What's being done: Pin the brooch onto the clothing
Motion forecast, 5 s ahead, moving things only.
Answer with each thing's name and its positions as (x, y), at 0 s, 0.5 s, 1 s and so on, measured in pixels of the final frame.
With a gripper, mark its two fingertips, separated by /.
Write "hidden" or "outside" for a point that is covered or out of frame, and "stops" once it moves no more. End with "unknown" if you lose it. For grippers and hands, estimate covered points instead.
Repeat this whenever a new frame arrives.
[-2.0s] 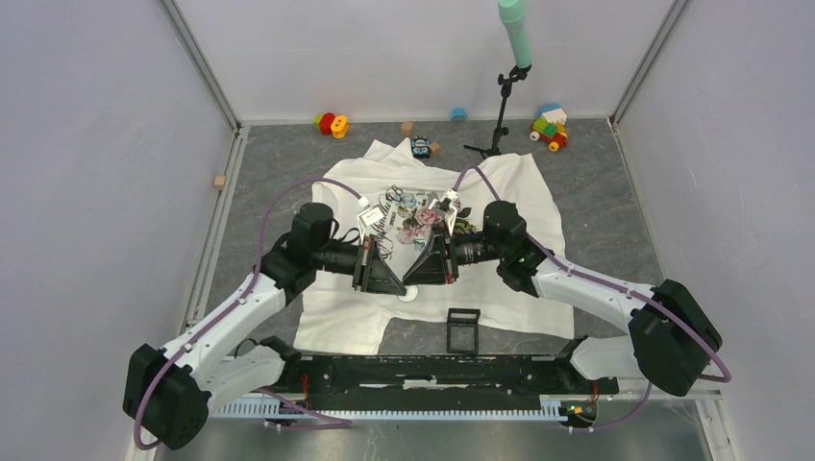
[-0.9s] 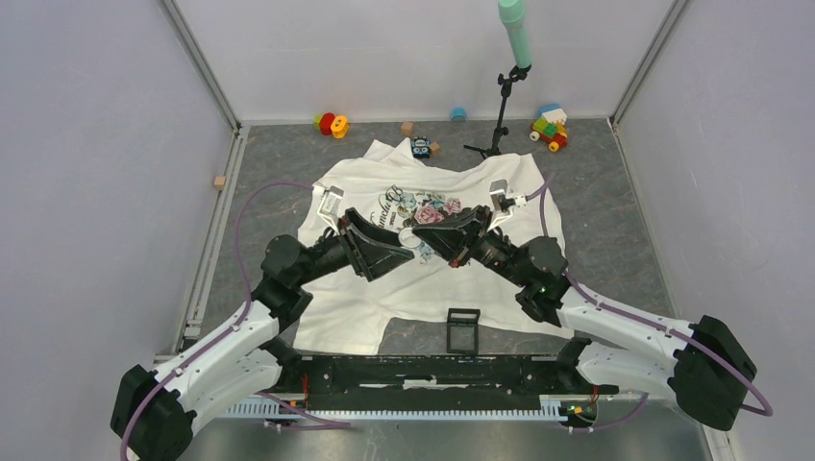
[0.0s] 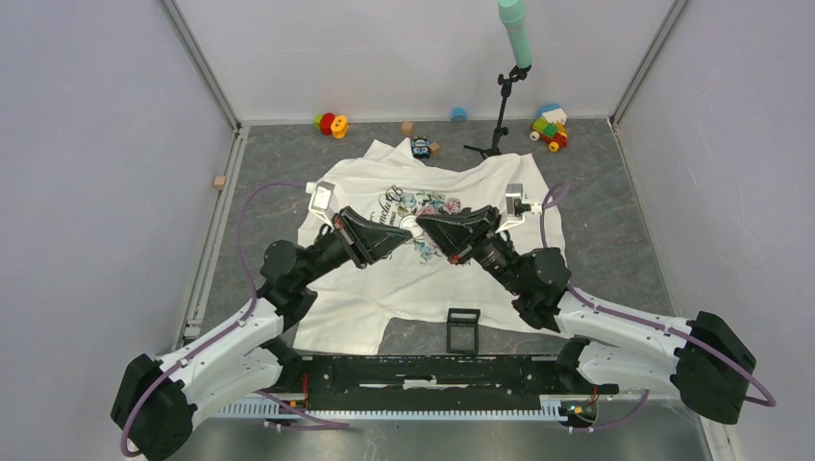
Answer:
round white brooch: (411, 227) (423, 246) (423, 266) (422, 271) (421, 268) (419, 258) (419, 255) stops
robot's left gripper: (411, 231)/(411, 231) (425, 250)/(425, 250) (417, 274)/(417, 274) (417, 275)/(417, 275) (417, 272)/(418, 278) (418, 267)/(419, 272) (417, 259)/(417, 264) (413, 249)/(414, 252) (418, 252)/(418, 252) stops
robot's right gripper: (418, 216)/(418, 216) (433, 215)/(449, 199) (428, 253)/(430, 241) (422, 265)/(422, 260) (420, 259)/(420, 259) (420, 249)/(420, 249) stops

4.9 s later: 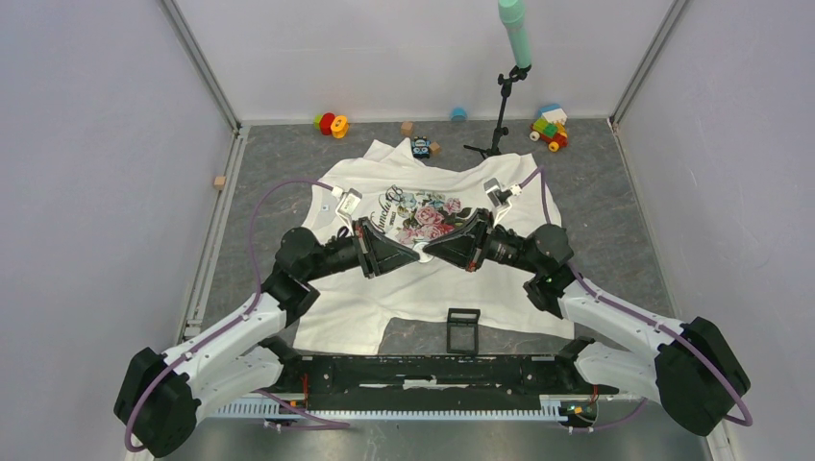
round white brooch: (423, 252) (420, 251) (412, 248) (400, 246) (386, 247) (372, 248) (363, 251) (359, 256) stops
white floral T-shirt: (430, 250) (430, 250) (430, 250) (432, 249) (435, 249) (439, 249) (443, 249) stops
robot's left gripper: (419, 253)/(419, 253) (417, 253)/(417, 253) (415, 255)/(415, 255) (384, 239)/(384, 239) (361, 228)/(361, 228) (361, 241)/(361, 241) (362, 250)/(362, 250) (358, 255)/(358, 255) (354, 250)/(354, 250) (354, 252)/(354, 252) (354, 258)/(354, 258)
robot's right gripper: (424, 247)/(424, 246) (421, 246)/(421, 246) (419, 264)/(427, 250) (441, 238)/(468, 226) (472, 258)/(503, 252) (487, 269)/(516, 266) (503, 268)/(535, 269) (443, 248)/(471, 237) (387, 260)/(400, 247) (382, 267)/(391, 257) (383, 265)/(386, 262)

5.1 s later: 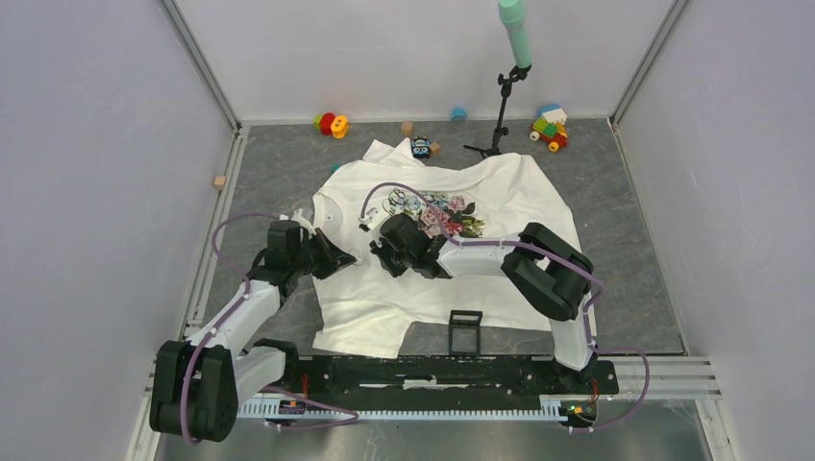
round white brooch: (355, 257) (362, 265) (369, 274) stops
robot's left gripper: (354, 258)/(354, 258) (359, 265)/(359, 265) (367, 276)/(367, 276) stops
robot's right gripper: (384, 265)/(385, 263) (388, 265)/(388, 265) (385, 264)/(385, 264) (379, 268)/(379, 268) (379, 270)/(379, 270) (379, 275)/(379, 275) (379, 277)/(379, 277) stops

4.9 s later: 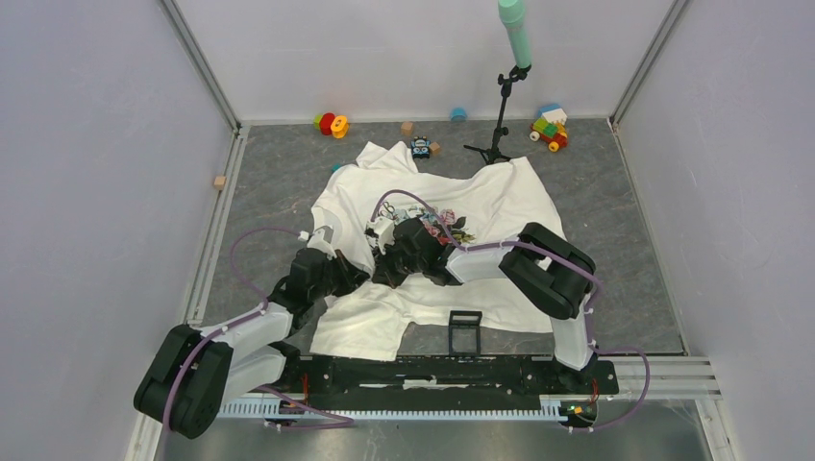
round white brooch: (369, 271) (369, 271) (370, 270) (371, 268) (372, 267) (371, 267) (371, 267) (374, 258) (385, 249) (392, 250) (393, 259)
white floral T-shirt: (442, 250) (442, 250) (442, 250) (442, 251) (442, 251) (442, 251) (442, 251) (445, 249) (451, 255) (457, 260) (459, 262)
robot's left gripper: (369, 274)/(369, 274) (369, 272)/(369, 272) (370, 269)/(370, 269) (371, 268)/(371, 268) (371, 269)/(371, 269) (370, 269)/(370, 269) (370, 268)/(370, 268) (372, 261)/(372, 261) (382, 252)/(382, 252) (389, 257)/(389, 257) (389, 262)/(389, 262)
robot's right gripper: (373, 280)/(373, 280) (373, 279)/(373, 279) (373, 278)/(377, 273) (390, 281)/(403, 262) (379, 279)/(391, 262) (382, 269)/(382, 268) (381, 270)/(381, 270) (384, 275)/(393, 258) (404, 262)/(413, 234) (404, 258)/(404, 241) (402, 265)/(400, 252)

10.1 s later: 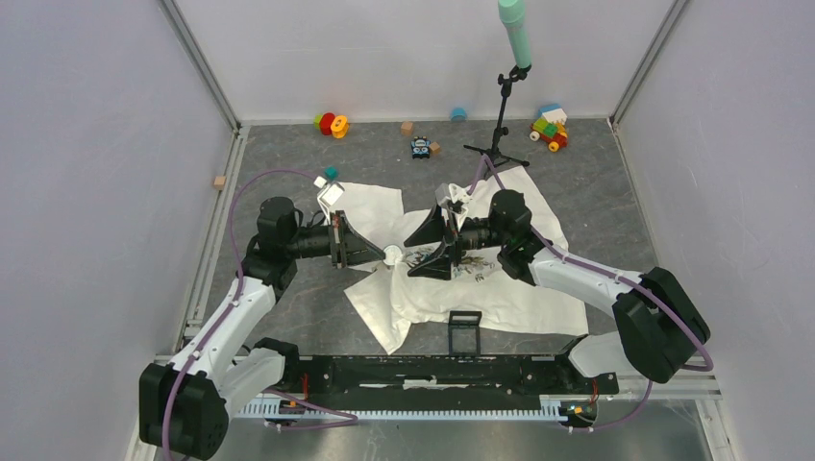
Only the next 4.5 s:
robot's right gripper: (409, 272)/(405, 244) (403, 268)/(400, 251) (400, 262)/(397, 251) (398, 263)/(397, 255) (397, 265)/(395, 261) (395, 266)/(395, 264) (395, 264)/(394, 263) (396, 258)/(396, 258) (397, 257)/(397, 256) (400, 255)/(401, 248)

